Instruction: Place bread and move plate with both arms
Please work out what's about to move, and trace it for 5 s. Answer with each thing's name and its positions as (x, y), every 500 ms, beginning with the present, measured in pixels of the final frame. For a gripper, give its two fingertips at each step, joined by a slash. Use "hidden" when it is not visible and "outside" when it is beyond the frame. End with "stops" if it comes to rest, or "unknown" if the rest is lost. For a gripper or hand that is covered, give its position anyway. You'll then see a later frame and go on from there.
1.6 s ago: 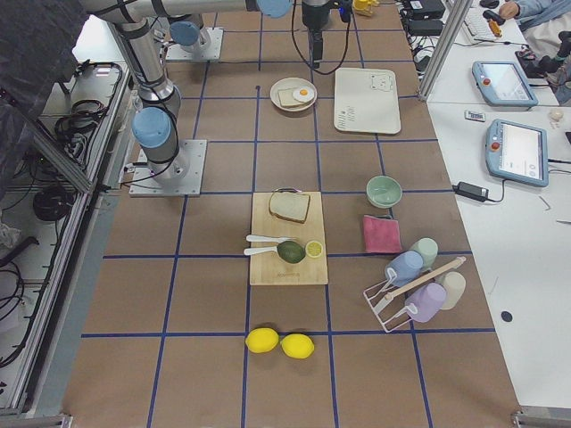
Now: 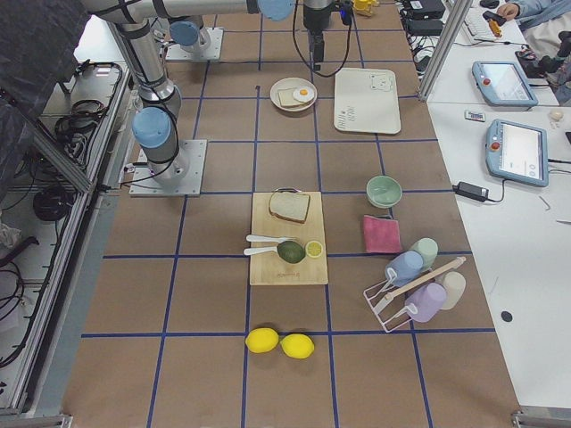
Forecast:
bread slice with brown crust: (289, 207) (289, 207) (289, 207) (289, 207) (289, 207) (289, 207) (288, 207) (288, 206) (287, 206) (291, 198) (305, 170)
robot's right gripper: (314, 53)/(317, 71) (319, 65)/(322, 83) (319, 120)/(318, 136) (310, 165)/(309, 181) (301, 186)/(299, 201) (294, 193)/(293, 201) (292, 195)/(292, 201) (291, 197)/(290, 198) (291, 195)/(290, 196) (293, 187)/(293, 188) (306, 169)/(306, 170)

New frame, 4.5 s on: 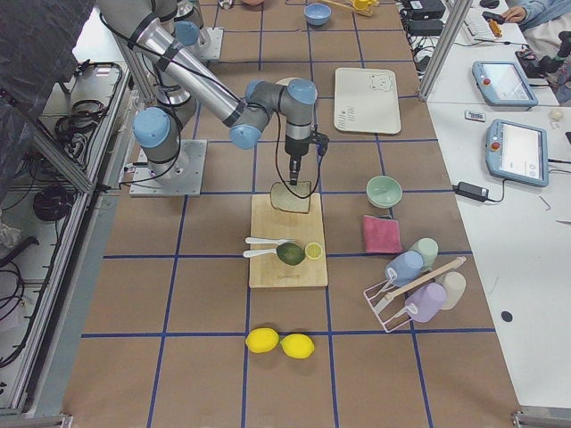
bread slice with brown crust: (291, 197) (306, 168) (321, 138) (317, 116) (306, 95) (299, 87) (296, 91) stops
robot's left gripper: outside outside outside outside outside outside outside outside outside outside outside/(294, 6)
robot's right gripper: (293, 186)/(293, 187) (307, 167)/(307, 167) (322, 126)/(323, 127) (326, 91)/(326, 92) (306, 73)/(306, 73) (298, 76)/(298, 77) (295, 81)/(296, 82) (304, 71)/(305, 77) (327, 58)/(330, 74) (335, 43)/(339, 61) (335, 44)/(338, 62)

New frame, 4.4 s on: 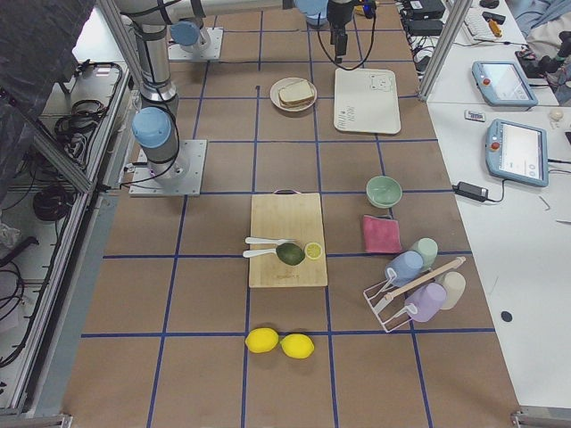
bread slice with brown crust: (295, 93) (295, 93) (295, 93) (295, 93) (295, 93) (296, 93) (297, 91) (299, 90) (311, 79) (327, 71) (343, 76)
round cream plate: (294, 95) (294, 95) (294, 95) (294, 95) (294, 95) (294, 94) (295, 93) (296, 91) (307, 78) (322, 69) (337, 75)
bread slice with fried egg: (294, 96) (294, 96) (294, 96) (294, 96) (294, 96) (294, 96) (295, 95) (297, 95) (308, 82) (324, 73) (338, 78)
robot's left gripper: outside outside/(294, 1) (298, 18)/(299, 28) (300, 47)/(301, 57) (299, 65)/(299, 75) (296, 75)/(296, 84) (295, 82)/(295, 84) (299, 76)/(298, 77) (307, 60)/(307, 61) (324, 51)/(324, 52) (348, 60)/(348, 60)

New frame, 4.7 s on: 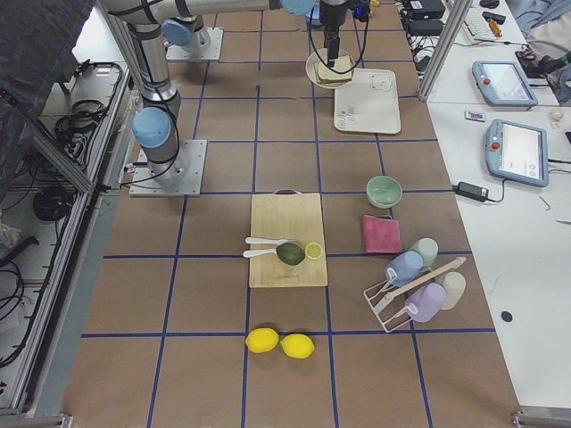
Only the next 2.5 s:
bread slice with brown crust: (335, 70) (348, 79) (361, 89) (375, 99) stops
round cream plate: (329, 69) (342, 78) (354, 88) (367, 98) stops
bread slice with fried egg: (331, 72) (342, 81) (354, 91) (365, 100) stops
robot's left gripper: (332, 52)/(332, 53) (355, 64)/(355, 65) (367, 74)/(368, 74) (368, 78)/(368, 80) (363, 56)/(365, 62) (350, 16)/(351, 26)

